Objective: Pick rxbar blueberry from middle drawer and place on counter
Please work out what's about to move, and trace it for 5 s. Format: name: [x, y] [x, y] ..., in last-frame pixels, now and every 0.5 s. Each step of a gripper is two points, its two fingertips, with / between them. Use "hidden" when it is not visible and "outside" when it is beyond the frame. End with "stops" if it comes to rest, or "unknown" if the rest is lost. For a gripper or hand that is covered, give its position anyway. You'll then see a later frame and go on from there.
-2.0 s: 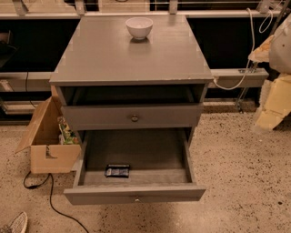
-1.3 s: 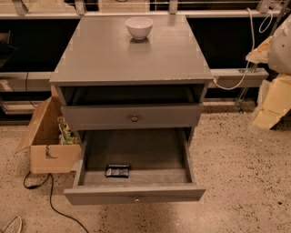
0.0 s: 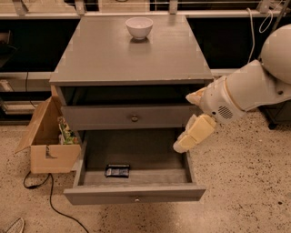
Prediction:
robot gripper with yellow fingers: [176, 148]/[186, 97] [166, 158]/[178, 109] [154, 168]/[165, 120] [145, 171]/[152, 127] [144, 172]/[151, 129] [139, 178]/[147, 137] [132, 181]/[140, 142] [130, 178]/[138, 141] [129, 177]/[136, 141] [128, 170]/[135, 137] [124, 167]/[131, 135]

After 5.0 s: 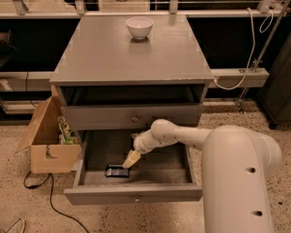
dark blue rxbar blueberry: [117, 171] [117, 171] [117, 171] [117, 171] [117, 171] [117, 171] [117, 172] [120, 170] [120, 172] [125, 163] [131, 158]
robot gripper with yellow fingers: [124, 167]/[131, 135] [119, 169]/[126, 138] [115, 175]/[121, 143] [112, 180]/[117, 148] [111, 184]/[116, 152] [111, 183]/[116, 156] [110, 179]/[115, 158] [111, 172]/[113, 162] [110, 175]/[113, 163] [117, 167]/[119, 154] [123, 162]/[124, 148]

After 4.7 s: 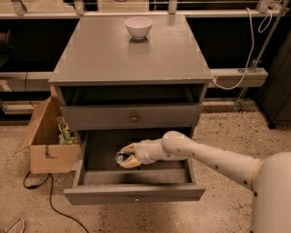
dark blue rxbar blueberry: [128, 161] [133, 157] [134, 150] [135, 138] [144, 106] [145, 102] [149, 88] [151, 71] [152, 62] [157, 57] [164, 53]
robot gripper with yellow fingers: [120, 164]/[121, 151] [124, 161]/[125, 147] [125, 155]/[125, 141] [126, 144]/[125, 127] [133, 114]/[132, 95] [134, 109]/[134, 91] [137, 94]/[138, 76] [139, 75]/[141, 59] [141, 64]/[143, 50] [145, 57]/[149, 45] [152, 52]/[156, 42]

